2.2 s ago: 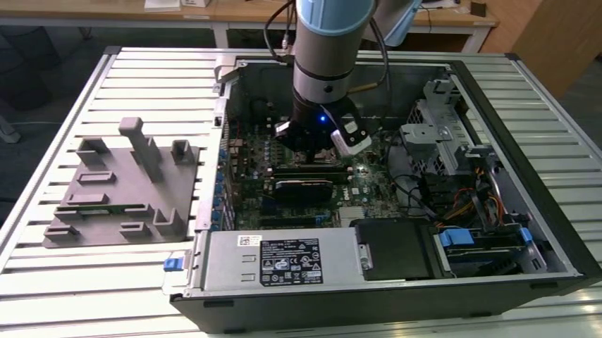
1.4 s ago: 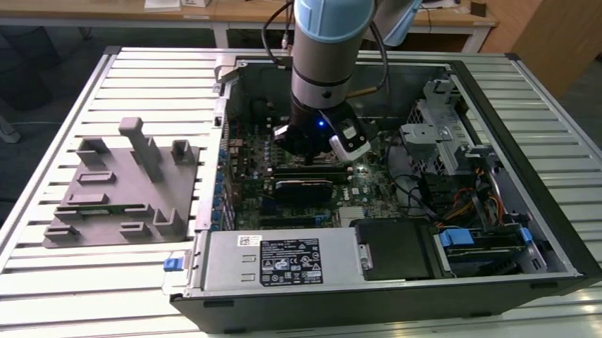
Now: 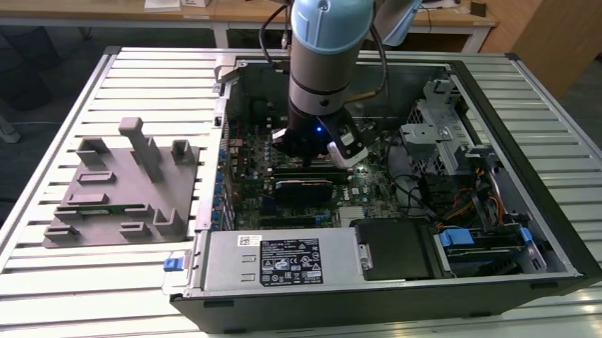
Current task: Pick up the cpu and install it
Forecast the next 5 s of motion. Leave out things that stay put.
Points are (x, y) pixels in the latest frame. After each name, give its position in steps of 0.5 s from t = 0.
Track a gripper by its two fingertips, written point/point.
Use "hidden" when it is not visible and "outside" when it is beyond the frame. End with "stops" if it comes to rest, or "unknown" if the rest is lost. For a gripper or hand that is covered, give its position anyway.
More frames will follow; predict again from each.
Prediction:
gripper: (306, 167)/(305, 167) (304, 168)/(304, 168) (304, 168)/(303, 168) (302, 169)/(302, 169) (301, 169)/(301, 169) (299, 169)/(298, 169) (297, 170)/(297, 170) stops

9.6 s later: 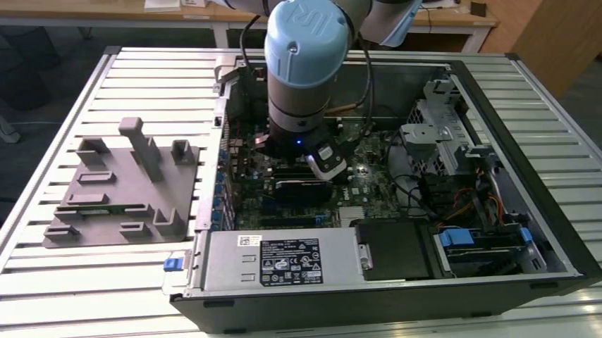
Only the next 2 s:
gripper: (291, 164)/(290, 164) (291, 163)/(290, 163) (291, 160)/(291, 160) (291, 156)/(291, 156) (291, 150)/(290, 150)

